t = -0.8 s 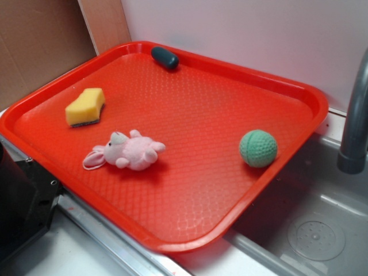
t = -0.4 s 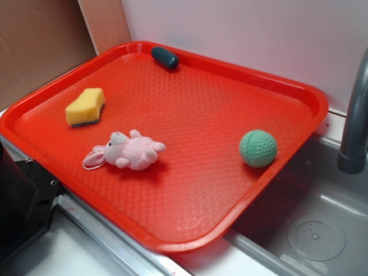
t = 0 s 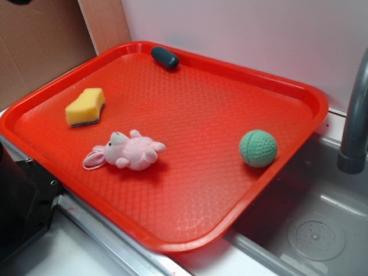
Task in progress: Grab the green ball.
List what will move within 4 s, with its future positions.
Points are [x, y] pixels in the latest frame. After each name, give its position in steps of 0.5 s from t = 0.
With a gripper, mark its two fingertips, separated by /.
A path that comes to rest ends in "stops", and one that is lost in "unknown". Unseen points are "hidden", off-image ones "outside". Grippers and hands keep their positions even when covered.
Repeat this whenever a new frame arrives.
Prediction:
green crocheted ball: [258, 148] [258, 148] [258, 148] [258, 148] [258, 148] [261, 148] [268, 142] [231, 107] [194, 72]
robot's right gripper: outside outside/[59, 2] [124, 9]/[110, 33] [180, 43]/[155, 72] [218, 85]/[187, 114] [253, 123]/[222, 154] [278, 140]/[253, 170] [268, 144]/[254, 162] [217, 93]/[215, 106]

